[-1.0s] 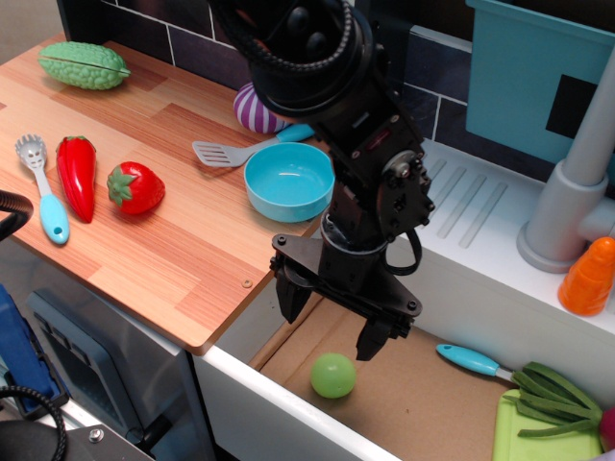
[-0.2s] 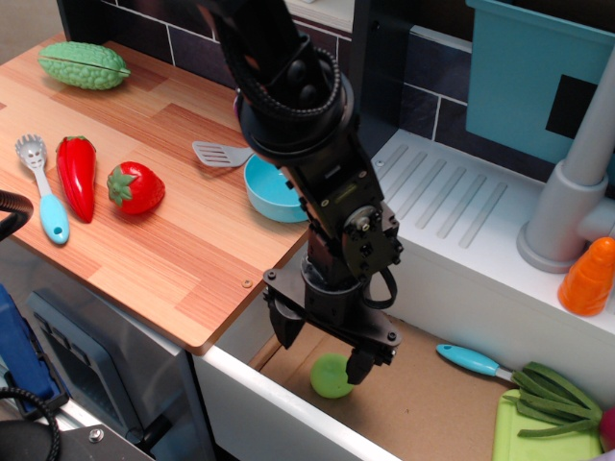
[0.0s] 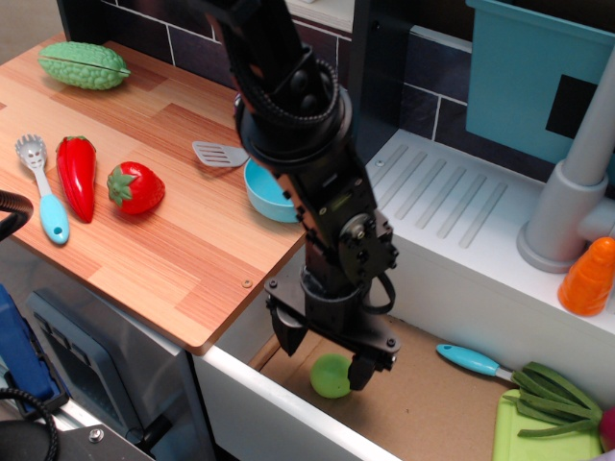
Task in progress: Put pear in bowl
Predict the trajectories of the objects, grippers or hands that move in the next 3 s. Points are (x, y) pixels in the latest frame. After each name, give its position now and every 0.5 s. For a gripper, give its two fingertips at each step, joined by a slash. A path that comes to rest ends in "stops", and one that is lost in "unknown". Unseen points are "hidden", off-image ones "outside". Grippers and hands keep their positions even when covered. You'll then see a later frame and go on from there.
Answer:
green toy pear: (332, 376) (332, 376) (332, 364) (322, 320) (302, 239) (309, 161) (301, 142)
black robot gripper: (290, 355)/(356, 389) (296, 369)/(360, 401) (307, 362)/(356, 384) (296, 316)/(348, 343) (273, 228)/(325, 269) (285, 153)/(325, 194) (281, 133)/(314, 175)

